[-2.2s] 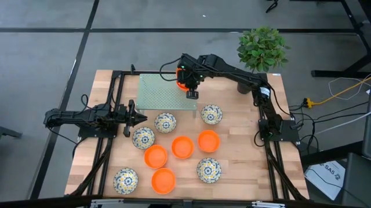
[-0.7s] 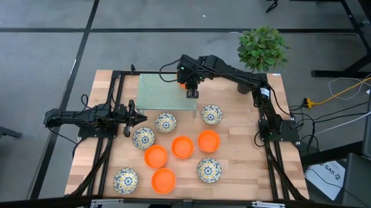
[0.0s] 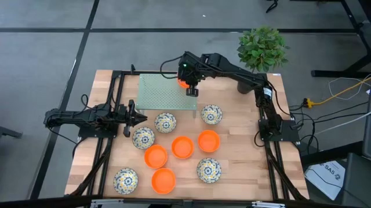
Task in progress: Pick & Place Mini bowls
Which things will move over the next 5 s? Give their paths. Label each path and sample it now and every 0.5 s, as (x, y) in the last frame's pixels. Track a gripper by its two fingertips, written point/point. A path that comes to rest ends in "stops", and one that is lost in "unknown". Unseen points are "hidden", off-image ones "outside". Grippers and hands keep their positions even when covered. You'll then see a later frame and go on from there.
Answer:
robot's right gripper: (186, 80)/(186, 80) (186, 81)/(186, 81) (186, 84)/(186, 83) (187, 93)/(187, 93) (186, 119)/(186, 119) (197, 137)/(197, 136) (202, 154)/(202, 151) (205, 163)/(207, 156) (203, 157)/(206, 150) (197, 149)/(201, 144) (200, 149)/(203, 145)

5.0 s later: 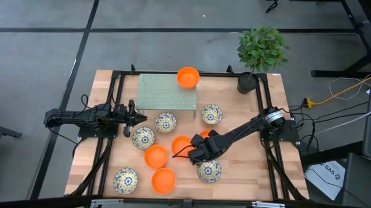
orange mini bowl: (209, 141) (209, 141) (204, 140) (202, 138) (201, 133) (194, 123) (187, 113) (185, 95) (185, 77) (187, 64) (188, 63)
robot's right gripper: (200, 149)/(203, 145) (201, 148)/(203, 145) (198, 149)/(198, 149) (197, 147)/(197, 146) (196, 143)/(196, 143) (194, 134)/(194, 134) (185, 124)/(185, 124) (182, 109)/(182, 108) (183, 87)/(183, 87) (187, 76)/(187, 76) (188, 73)/(188, 73)

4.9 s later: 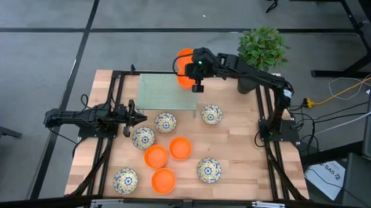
orange mini bowl: (188, 61) (187, 70) (188, 72) (188, 74) stops
robot's right gripper: (188, 72)/(188, 72) (187, 79)/(187, 78) (188, 81)/(188, 80) (188, 81)/(188, 80) (188, 85)/(188, 78) (180, 94)/(180, 88) (178, 129)/(176, 122) (187, 161)/(184, 154) (187, 169)/(184, 163) (184, 158)/(182, 152) (186, 158)/(184, 153)

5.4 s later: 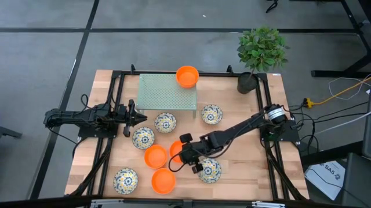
orange mini bowl: (181, 151) (181, 151) (181, 151) (182, 151) (184, 148) (183, 136) (178, 112) (180, 91) (183, 74) (188, 65) (188, 69)
robot's right gripper: (183, 160)/(181, 154) (182, 165)/(180, 159) (183, 164)/(181, 161) (185, 162)/(185, 161) (188, 159)/(188, 159) (185, 149)/(185, 149) (178, 121)/(178, 121) (179, 100)/(179, 99) (181, 84)/(181, 84) (186, 74)/(186, 74) (186, 79)/(186, 79)

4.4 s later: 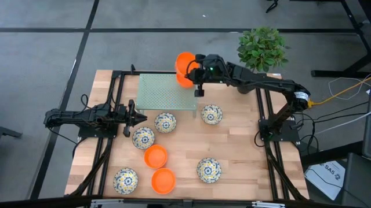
orange mini bowl: (187, 65) (188, 68) (188, 71) (188, 70) (187, 72) stops
robot's right gripper: (185, 75)/(185, 75) (186, 78)/(186, 78) (186, 80)/(186, 80) (188, 78)/(188, 76) (188, 79)/(188, 76) (185, 83)/(185, 76) (179, 101)/(178, 93) (177, 132)/(174, 124) (179, 163)/(174, 156) (181, 187)/(175, 181) (178, 195)/(172, 189)

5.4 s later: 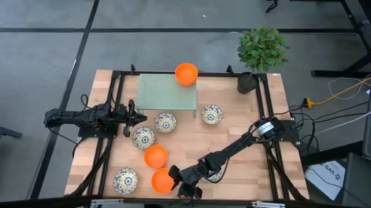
orange mini bowl: (163, 181) (163, 181) (163, 181) (164, 179) (165, 177) (167, 180) (168, 181) (163, 181) (158, 174) (154, 159) (152, 138)
robot's right gripper: (177, 195)/(171, 190) (175, 191)/(170, 185) (174, 188)/(169, 182) (172, 186)/(171, 184) (173, 187)/(172, 186) (175, 188)/(174, 188) (175, 189)/(175, 189) (172, 190)/(171, 190) (168, 184)/(167, 184) (163, 170)/(163, 169) (159, 150)/(158, 149)

